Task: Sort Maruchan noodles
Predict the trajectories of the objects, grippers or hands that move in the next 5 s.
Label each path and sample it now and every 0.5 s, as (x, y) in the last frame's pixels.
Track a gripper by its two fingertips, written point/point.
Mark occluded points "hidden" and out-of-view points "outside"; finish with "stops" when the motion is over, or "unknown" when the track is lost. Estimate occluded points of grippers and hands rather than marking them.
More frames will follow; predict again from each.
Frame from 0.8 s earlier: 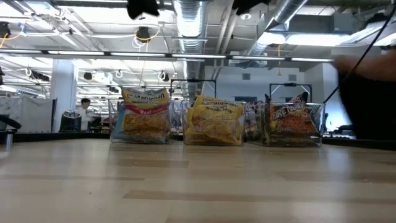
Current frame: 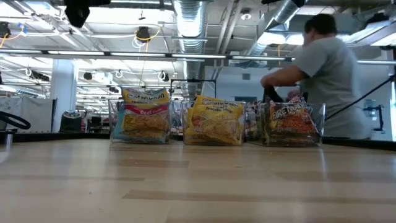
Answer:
robot's left gripper: outside (101, 39)/(97, 32) (96, 55)/(91, 48) (96, 58)/(91, 51) stops
robot's right gripper: outside/(261, 3) outside outside outside outside (316, 20)/(308, 35) (320, 45)/(310, 58) (320, 62)/(311, 74) (320, 68)/(311, 78) stops

